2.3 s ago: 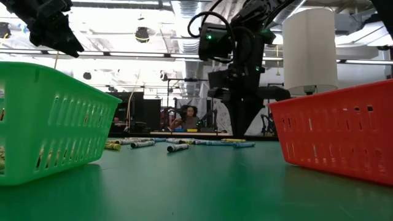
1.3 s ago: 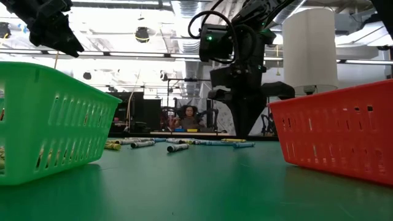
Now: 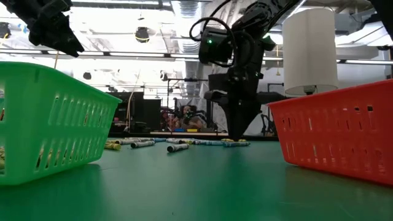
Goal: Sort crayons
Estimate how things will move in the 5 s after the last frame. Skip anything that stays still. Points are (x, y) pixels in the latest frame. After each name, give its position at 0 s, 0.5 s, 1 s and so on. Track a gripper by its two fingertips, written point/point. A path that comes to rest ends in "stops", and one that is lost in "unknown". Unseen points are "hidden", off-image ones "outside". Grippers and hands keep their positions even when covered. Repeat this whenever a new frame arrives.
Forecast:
light blue crayon: (236, 144) (236, 144) (236, 144) (236, 144) (236, 144) (237, 144) (238, 144) (249, 131) (263, 114) (280, 95) (309, 68)
robot's right gripper: (235, 140)/(231, 139) (230, 140)/(226, 138) (230, 140)/(226, 138) (230, 140)/(226, 138) (230, 140)/(226, 138) (230, 142)/(226, 141) (234, 150)/(230, 149) (231, 148)/(231, 148) (221, 119)/(221, 119) (278, 100)/(278, 100) (300, 53)/(300, 53)

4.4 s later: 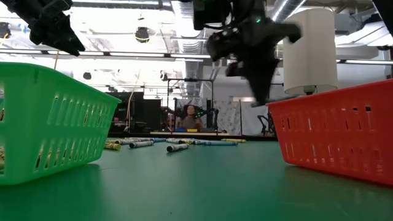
light blue crayon: (274, 101) (303, 73) (332, 45) hidden hidden hidden hidden hidden hidden hidden hidden
robot's right gripper: (265, 103)/(265, 103) (299, 66)/(299, 66) (311, 31)/(311, 31) (363, 76)/(364, 76) (365, 117)/(365, 117) (368, 133)/(368, 133) (362, 134)/(370, 134) (321, 95)/(327, 97) (246, 69)/(247, 70) (219, 110)/(219, 109) (208, 137)/(207, 135)

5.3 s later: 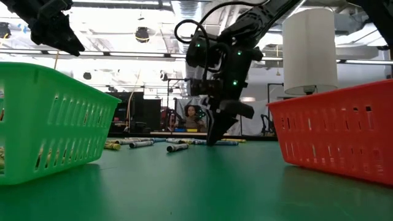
robot's right gripper: (210, 146)/(209, 144) (214, 139)/(212, 137) (216, 143)/(215, 142) (220, 145)/(218, 143) (219, 142)/(216, 139) (220, 142)/(216, 139) (218, 142)/(215, 140) (217, 142)/(214, 140) (216, 142)/(213, 140) (215, 144)/(212, 142) (218, 146)/(216, 145)

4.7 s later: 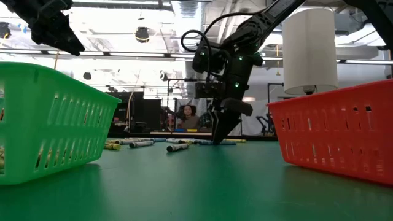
light blue crayon: (219, 143) (223, 143) (225, 138) (239, 118) (286, 81) (348, 55) hidden hidden hidden hidden hidden
robot's left gripper: (81, 56)/(85, 52) (81, 56)/(85, 52) (81, 56)/(85, 52) (81, 56)/(85, 52) (81, 56)/(85, 52) (81, 56)/(85, 52) (81, 56)/(85, 52) (81, 56)/(85, 52) (76, 61)/(80, 55) (63, 68)/(72, 66) (64, 68)/(73, 65)
robot's right gripper: (217, 146)/(214, 144) (218, 146)/(217, 145) (216, 144)/(216, 144) (224, 116)/(224, 116) (282, 98)/(282, 98) (327, 44)/(327, 44) (378, 87)/(378, 87) (368, 125)/(368, 125) (366, 131)/(374, 131) (347, 120)/(357, 120) (242, 60)/(246, 63)

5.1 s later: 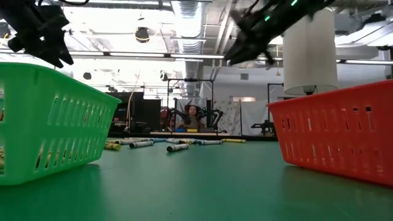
robot's right gripper: (224, 61)/(228, 64) (205, 119)/(208, 119) (196, 131)/(199, 131) (200, 136)/(203, 135) (202, 139)/(205, 138) (195, 134)/(199, 134) (197, 134)/(200, 134) (194, 134)/(198, 134) (194, 138)/(198, 137) stops

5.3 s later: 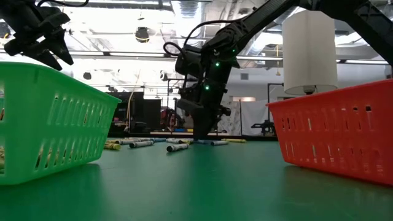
dark blue crayon: (203, 142) (207, 142) (217, 124) (233, 97) hidden hidden hidden hidden hidden hidden hidden
dark crayon with grey wrapper: (219, 143) (229, 143) (235, 144) stops
robot's left gripper: (62, 70)/(73, 66) (61, 75)/(72, 71) (62, 76)/(72, 71) (67, 73)/(78, 67) (67, 73)/(78, 66) (67, 73)/(78, 66) (73, 69)/(83, 62) (90, 52)/(96, 44) (88, 49)/(92, 39) (88, 49)/(92, 39) (87, 53)/(91, 43)
robot's right gripper: (195, 140)/(199, 140) (204, 144)/(205, 144) (210, 127)/(210, 127) (262, 84)/(262, 84) (325, 85)/(325, 85) (379, 97)/(379, 97) (373, 121)/(373, 121) (376, 120)/(376, 120) (378, 143)/(380, 142) (374, 143)/(383, 141) (312, 78)/(318, 79)

